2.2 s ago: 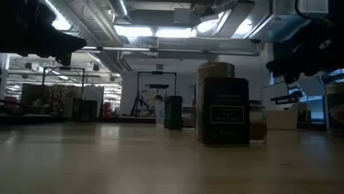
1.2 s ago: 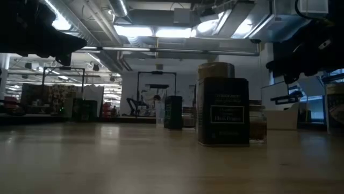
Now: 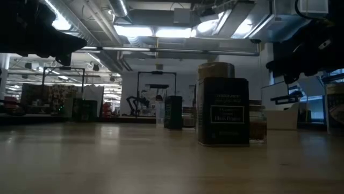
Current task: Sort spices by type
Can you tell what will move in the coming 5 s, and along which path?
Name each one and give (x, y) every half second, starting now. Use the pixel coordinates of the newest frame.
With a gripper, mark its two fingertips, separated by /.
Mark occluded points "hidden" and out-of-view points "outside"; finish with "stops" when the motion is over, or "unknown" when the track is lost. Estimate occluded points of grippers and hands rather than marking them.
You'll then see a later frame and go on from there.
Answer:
robot's left gripper: (87, 46)/(87, 45) (88, 44)/(87, 44) (88, 15)/(88, 14) (117, 13)/(117, 13) (160, 9)/(160, 8) (183, 26)/(184, 25) (179, 44)/(184, 40) (180, 55)/(178, 55) (183, 81)/(171, 85) (179, 101)/(166, 107) (174, 105)/(168, 108)
robot's right gripper: (269, 68)/(269, 68) (265, 68)/(265, 68) (264, 69)/(263, 69) (262, 60)/(262, 61) (262, 61)/(262, 61) (262, 59)/(262, 59) (262, 61)/(262, 61) (262, 63)/(262, 63) stops

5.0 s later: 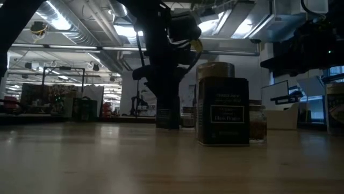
dark green spice tin: (168, 113) (168, 98) (169, 83) (176, 77) (175, 83) (172, 93) (169, 106) (168, 112) stops
robot's left gripper: (174, 105)/(168, 108) (161, 105)/(159, 106) (170, 77)/(169, 78) (177, 71)/(179, 73) (174, 80)/(176, 81) (175, 85)/(177, 86) (171, 105)/(172, 106) (170, 107)/(171, 109) (171, 97)/(174, 100) (186, 79)/(188, 82) (201, 75)/(196, 79)

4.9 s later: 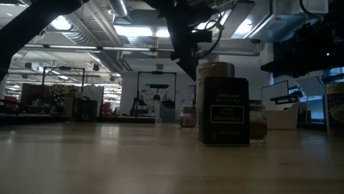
dark spice tin with barcode: hidden hidden hidden hidden (202, 114) (202, 98) (201, 72) (188, 75) (170, 95) (169, 107) (168, 111)
robot's left gripper: (199, 76)/(196, 79) (203, 82)/(194, 86) (207, 92)/(195, 98) (207, 97)/(197, 102) (207, 104)/(200, 107) (211, 102)/(207, 105) (208, 62)/(206, 63) (185, 65)/(186, 65) (170, 88)/(171, 89) (171, 101)/(171, 102) (169, 103)/(170, 104)

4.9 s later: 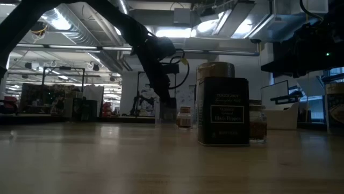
robot's left gripper: (169, 103)/(170, 104) (169, 101)/(170, 103) (177, 57)/(179, 56) (186, 66)/(186, 65) (182, 56)/(183, 54) (171, 69)/(173, 68) stops
robot's right gripper: (263, 69)/(263, 69) (263, 69)/(263, 69) (263, 69)/(263, 69) (263, 65)/(263, 66) (267, 44)/(268, 44) (272, 35)/(272, 36) (289, 49)/(289, 49) (320, 63)/(322, 67) (325, 65)/(333, 68) (337, 77)/outside (338, 82)/(343, 81)

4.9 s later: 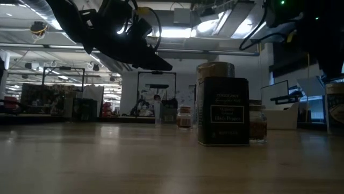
tall jar of pale spice: (339, 105) (339, 105) (339, 105) (338, 105) (318, 94) (276, 68) (272, 82) (270, 100) (269, 109) stops
robot's right gripper: (336, 79)/(343, 79) outside (341, 96)/outside (343, 95)/outside (314, 80)/(319, 80) (275, 57)/(285, 57) (270, 74)/(278, 73) (265, 92)/(272, 89) (265, 101)/(270, 96) (264, 102)/(269, 96) (264, 89)/(269, 83)

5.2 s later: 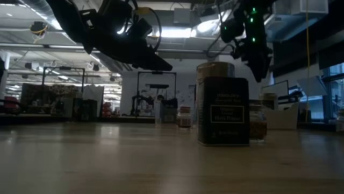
black pepper tin: (224, 112) (224, 112) (224, 112) (224, 112) (224, 112) (224, 112) (224, 112) (224, 112) (219, 107) (196, 87) (173, 66)
robot's left gripper: (171, 70)/(172, 69) (173, 67)/(174, 66) (173, 67)/(174, 66) (168, 71)/(172, 70) (171, 73)/(171, 69) (176, 58)/(171, 48) (181, 57)/(181, 42) (200, 96)/(211, 86) (212, 112)/(228, 107) (195, 102)/(198, 102) (164, 54)/(163, 52)
robot's right gripper: (260, 82)/(266, 78) (250, 71)/(251, 70) (255, 76)/(255, 78) (242, 81)/(243, 77) (241, 81)/(241, 78) (238, 78)/(237, 76) (239, 78)/(237, 77) (240, 77)/(237, 78) (240, 77)/(237, 78) (246, 79)/(241, 81) (246, 79)/(242, 82)

